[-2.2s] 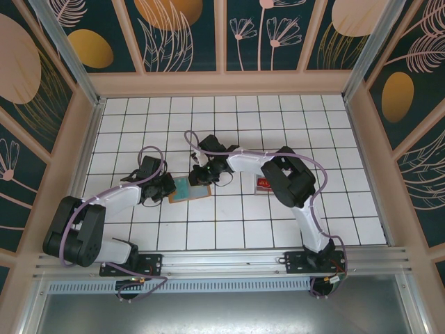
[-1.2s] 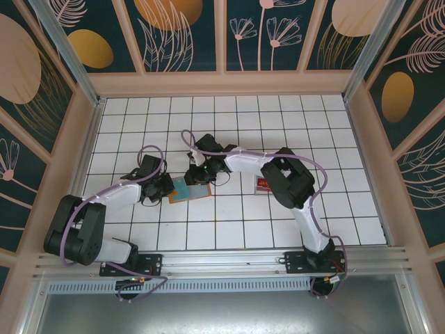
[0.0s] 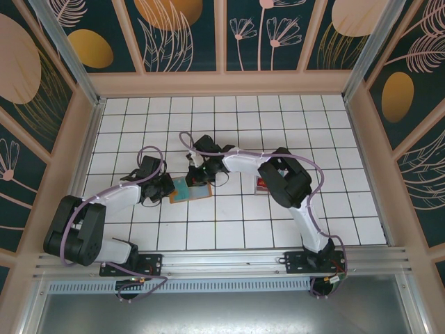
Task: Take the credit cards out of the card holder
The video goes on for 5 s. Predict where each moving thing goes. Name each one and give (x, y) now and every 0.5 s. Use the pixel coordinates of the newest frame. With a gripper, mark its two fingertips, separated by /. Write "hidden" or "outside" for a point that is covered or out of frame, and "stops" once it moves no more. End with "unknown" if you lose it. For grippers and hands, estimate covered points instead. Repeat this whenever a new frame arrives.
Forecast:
teal credit card: (180, 189) (181, 189) (182, 189) (184, 188) (186, 188) (187, 188) (185, 188) (192, 186) (202, 181) (213, 177) (231, 163)
robot's left gripper: (171, 189)/(171, 188) (171, 188)/(171, 188) (172, 188)/(172, 188) (172, 189)/(172, 188) (172, 189)/(172, 188) (172, 189)/(172, 188) (172, 188)/(172, 188) (172, 188)/(172, 188) (172, 189)/(172, 188) (172, 188)/(172, 188) (169, 175)/(181, 168)
robot's right gripper: (188, 186)/(188, 186) (193, 184)/(194, 184) (187, 184)/(190, 184) (186, 186)/(189, 186) (189, 186)/(189, 186) (195, 184)/(195, 184) (192, 185)/(192, 185) (196, 183)/(197, 183) (201, 182)/(201, 182) (217, 173)/(217, 173) (236, 159)/(236, 159)

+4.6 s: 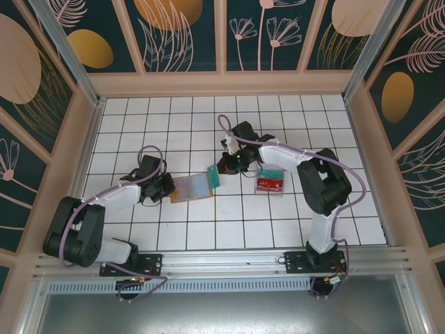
teal credit card: (213, 177) (233, 162) hidden hidden hidden (270, 175) hidden hidden hidden hidden hidden
robot's left gripper: (172, 188)/(172, 188) (169, 174)/(182, 167) (169, 171)/(185, 163) (168, 172)/(184, 164) (167, 174)/(184, 166) (168, 176)/(181, 170) (171, 179)/(177, 176) (173, 187)/(179, 184) (173, 188)/(179, 185) (173, 188)/(179, 185) (175, 186)/(183, 182)
robot's right gripper: (218, 173)/(218, 173) (239, 158)/(239, 158) (263, 167)/(264, 167) (271, 175)/(271, 175) (271, 173)/(272, 167) (255, 155)/(259, 150) (220, 165)/(220, 165) (211, 180)/(211, 180) (211, 184)/(211, 184) stops

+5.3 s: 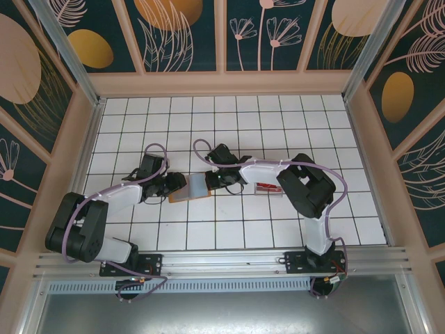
robot's left gripper: (178, 186)/(185, 182) (171, 187)/(178, 183) (167, 186)/(175, 182) (171, 186)/(178, 183) (178, 185)/(185, 182) (191, 183)/(196, 181) (181, 175)/(182, 175) (168, 191)/(169, 191) (171, 197)/(171, 197) stops
robot's right gripper: (209, 184)/(209, 184) (208, 184)/(208, 184) (207, 185)/(207, 185) (207, 185)/(207, 185) (206, 185)/(206, 185) (206, 185)/(206, 185) (210, 177)/(210, 177) (187, 177)/(188, 177) (183, 185)/(185, 185) (186, 189)/(187, 189) (185, 189)/(187, 189)

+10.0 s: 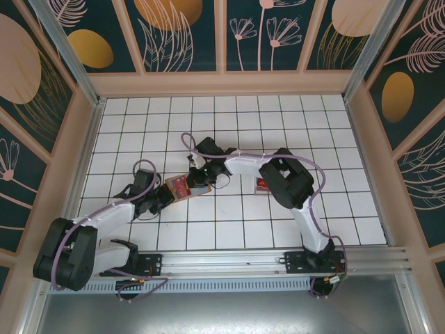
red credit card: (181, 187) (194, 178) (208, 169) (222, 159) hidden hidden hidden hidden (268, 189) stops
robot's left gripper: (172, 198)/(173, 198) (172, 198)/(173, 198) (172, 197)/(172, 197) (164, 179)/(179, 169) (168, 172)/(186, 163) (170, 170)/(188, 161) (170, 171)/(187, 163) (170, 171)/(187, 162) (170, 173)/(187, 164) (170, 181)/(182, 173) (169, 187)/(177, 182)
robot's right gripper: (188, 187)/(188, 187) (196, 183)/(197, 183) (205, 173)/(205, 173) (224, 160)/(224, 160) (257, 173)/(257, 173) (272, 185)/(272, 185) (274, 185)/(274, 185) (274, 188)/(275, 182) (258, 165)/(261, 160) (220, 166)/(220, 166) (208, 175)/(208, 175)

